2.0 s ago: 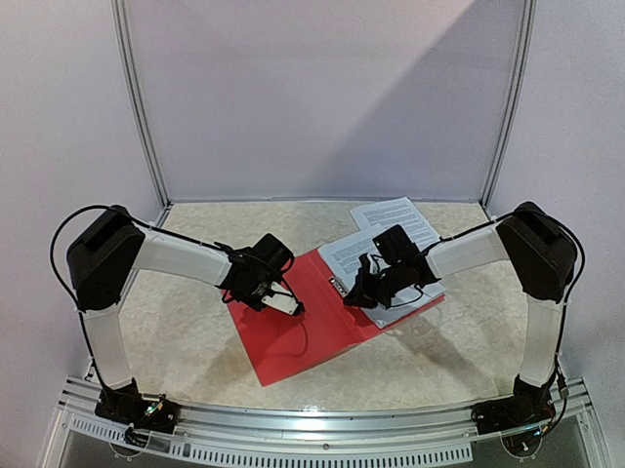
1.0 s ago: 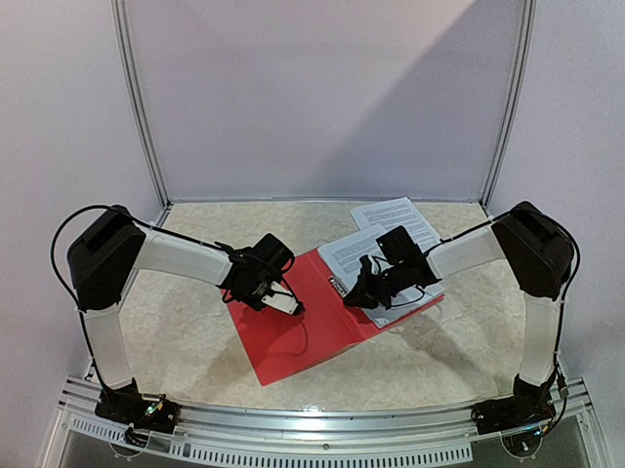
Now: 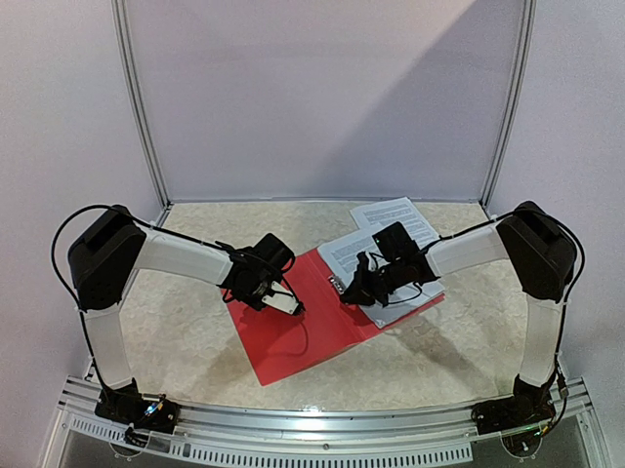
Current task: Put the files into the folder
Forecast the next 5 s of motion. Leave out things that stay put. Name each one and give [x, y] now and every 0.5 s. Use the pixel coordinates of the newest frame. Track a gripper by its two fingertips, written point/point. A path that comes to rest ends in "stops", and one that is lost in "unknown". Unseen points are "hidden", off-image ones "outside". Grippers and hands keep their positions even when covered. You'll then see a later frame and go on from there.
robot's left gripper: [267, 288]/[259, 299] [267, 288]/[260, 299] [279, 282]/[270, 296] [325, 274]/[317, 285] [344, 288]/[337, 297] [345, 284]/[341, 289] [337, 293]/[330, 299] [340, 284]/[334, 291] [339, 288]/[336, 292] stops

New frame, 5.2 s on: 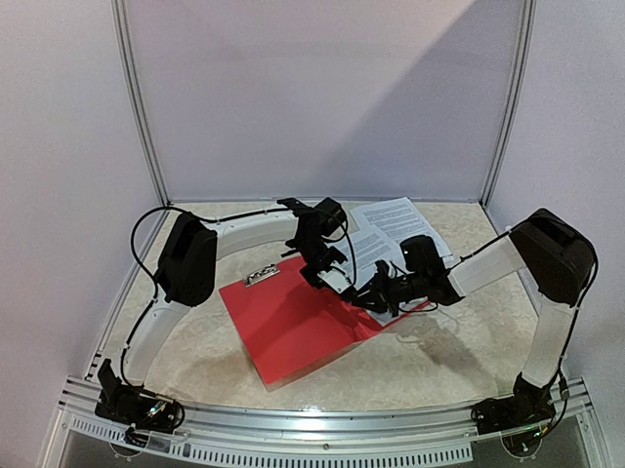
robot's left gripper: [337, 291]/[336, 292] [337, 291]/[335, 292] [337, 291]/[335, 292] [336, 291]/[334, 293] [336, 291]/[334, 293] [338, 287]/[331, 294] [332, 272]/[323, 284] [273, 293]/[268, 303] stops

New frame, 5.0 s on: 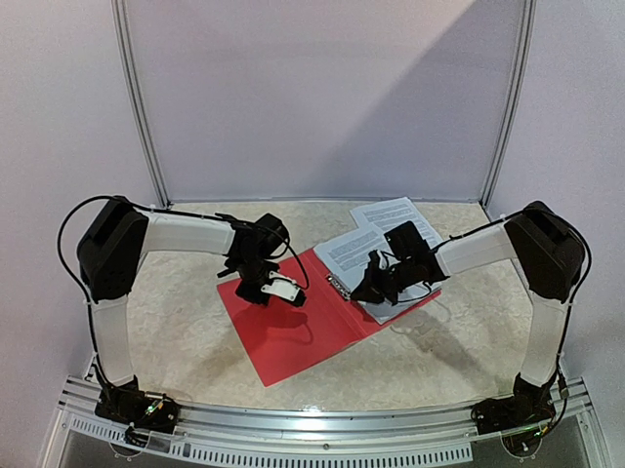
red folder: [317, 301] [317, 300] [317, 300] [317, 300] [313, 312] [306, 323] [302, 322] [301, 321] [301, 321] [301, 317] [303, 330]
stack of printed white papers: [376, 272] [376, 272] [376, 272] [375, 272] [363, 274] [340, 271] [321, 265] [316, 263] [316, 263] [315, 260] [291, 269]
robot's left gripper: [269, 293]/[264, 303] [271, 262]/[266, 283] [203, 258]/[208, 286] [191, 271]/[198, 299] [191, 271]/[198, 299] [189, 275]/[197, 302] [194, 315]/[196, 336] [207, 321]/[205, 342] [216, 325]/[211, 346] [220, 331]/[215, 352] [222, 322]/[219, 343]
robot's right gripper: [352, 296]/[352, 296] [343, 251]/[357, 258] [331, 282]/[351, 276] [334, 291]/[340, 287] [331, 303]/[333, 301] [326, 305]/[327, 303] [311, 291]/[311, 284] [315, 265]/[329, 249] [367, 328]/[385, 335] [353, 340]/[353, 341] [363, 334]/[363, 334]

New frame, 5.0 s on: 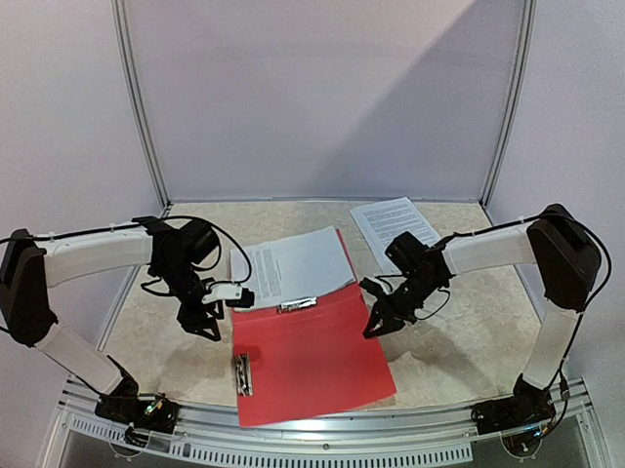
red folder: [303, 330] [291, 304] stops
stack of printed white papers: [291, 269] [255, 255] [251, 260] stops
robot's left gripper: [222, 319]/[218, 340] [224, 315]/[222, 336] [229, 318]/[226, 340] [210, 283]/[214, 303] [172, 253]/[183, 268] [172, 265]/[183, 281] [176, 286]/[185, 303] [205, 297]/[208, 318] [238, 298]/[239, 318] [243, 296]/[245, 316] [245, 297]/[247, 317]
robot's right gripper: [365, 337]/[365, 337] [350, 285]/[350, 285] [349, 269]/[359, 257] [377, 280]/[401, 278] [388, 312]/[406, 323] [396, 299]/[399, 301] [397, 289]/[397, 289] [398, 271]/[406, 275] [340, 308]/[351, 311] [301, 360]/[306, 361] [292, 368]/[295, 369]

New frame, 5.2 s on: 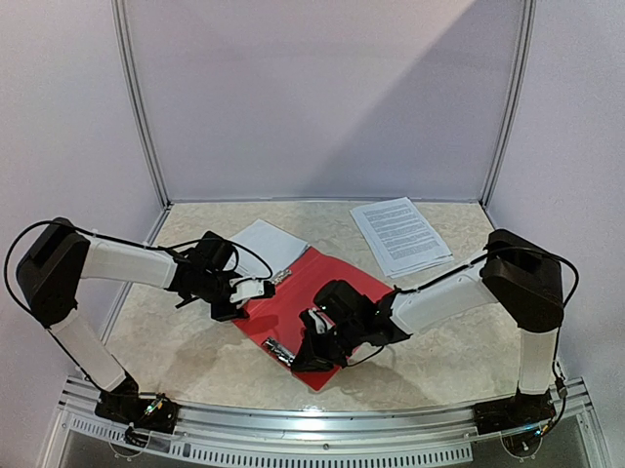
red folder: [293, 303] [293, 304] [294, 304] [292, 303] [289, 299] [287, 297] [284, 294] [277, 288] [270, 285] [262, 281] [254, 279]
stack of printed white papers: [247, 263] [249, 263] [250, 263] [247, 263] [240, 262] [237, 261] [233, 261] [225, 262] [219, 263] [210, 266] [201, 271]
robot's left gripper: [246, 297]/[247, 317] [248, 296]/[249, 317] [255, 297]/[254, 319] [262, 299]/[257, 321] [263, 300]/[258, 322] [264, 301]/[258, 323] [269, 318]/[260, 340] [260, 326]/[252, 345] [261, 323]/[254, 337] [258, 327]/[251, 338] [256, 330]/[251, 338]
robot's right gripper: [292, 369]/[294, 369] [293, 370]/[293, 371] [297, 371]/[297, 371] [299, 368]/[299, 368] [304, 362]/[304, 362] [307, 362]/[307, 362] [309, 357]/[309, 357] [310, 347]/[310, 347] [313, 341]/[313, 341] [312, 331]/[312, 331] [314, 328]/[314, 328]

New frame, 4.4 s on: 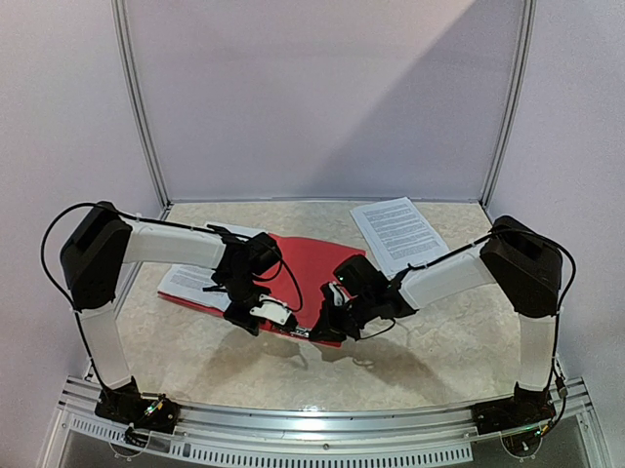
red folder: [264, 282] [254, 280] [252, 277] [252, 277] [252, 277] [251, 278] [254, 278] [257, 278] [260, 277] stops
stack of printed white papers: [212, 265] [201, 271] [200, 271] [199, 271] [199, 271] [198, 271] [202, 268] [205, 265] [209, 263] [212, 260] [215, 258]
robot's left gripper: [259, 326]/[252, 337] [258, 328]/[251, 338] [252, 336]/[251, 338] [258, 326]/[251, 337] [275, 309]/[269, 327] [279, 315]/[275, 324] stops
robot's right gripper: [313, 336]/[313, 336] [314, 327]/[314, 327] [313, 326]/[313, 326] [315, 324]/[315, 324] [315, 323]/[315, 324] [315, 323]/[315, 323] [316, 319]/[316, 319] [315, 321]/[319, 323] [309, 326]/[312, 328] stops

